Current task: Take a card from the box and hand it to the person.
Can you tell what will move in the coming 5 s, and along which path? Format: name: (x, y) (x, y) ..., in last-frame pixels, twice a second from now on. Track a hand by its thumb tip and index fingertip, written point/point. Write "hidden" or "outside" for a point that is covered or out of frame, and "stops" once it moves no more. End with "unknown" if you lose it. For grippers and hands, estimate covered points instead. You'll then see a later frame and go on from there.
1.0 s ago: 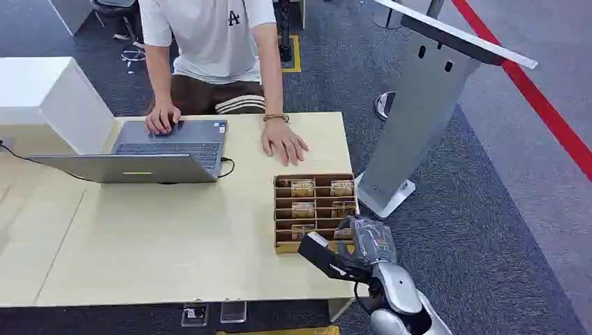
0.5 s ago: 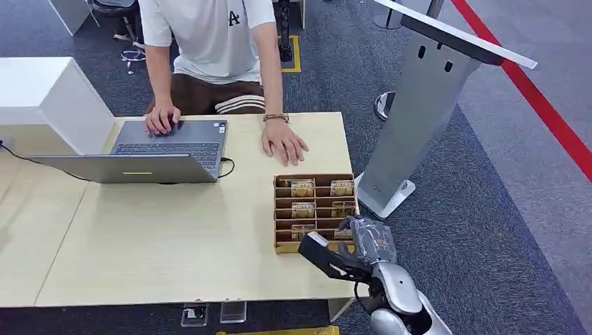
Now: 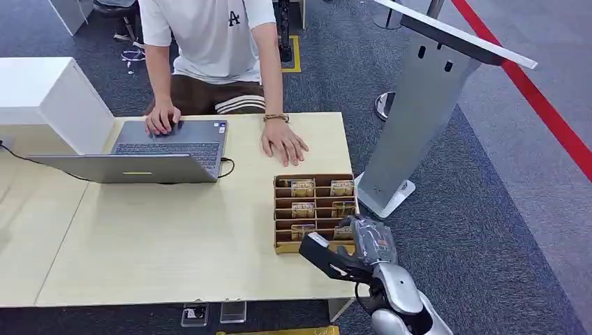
robot hand: (339, 246)/(336, 229) (339, 251)/(344, 214) (339, 247)/(336, 226) (340, 244)/(336, 233) (340, 242)/(336, 239) (339, 242)/(337, 239) (336, 242)/(338, 239) (336, 250)/(338, 237) (337, 252)/(340, 214) (338, 248)/(339, 225) (339, 243)/(338, 236)

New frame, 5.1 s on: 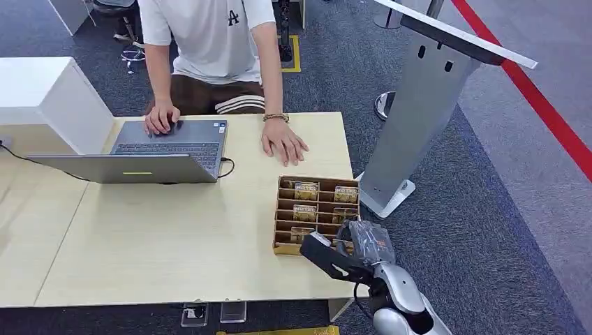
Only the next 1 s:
gold hotel card: (342, 243) (343, 234) (345, 214)
human hand on the right: (270, 155)/(286, 166) (282, 155)/(299, 168) (311, 153)/(335, 172)
robot hand: (339, 242)/(338, 238) (335, 231)/(333, 227) (332, 208)/(329, 204)

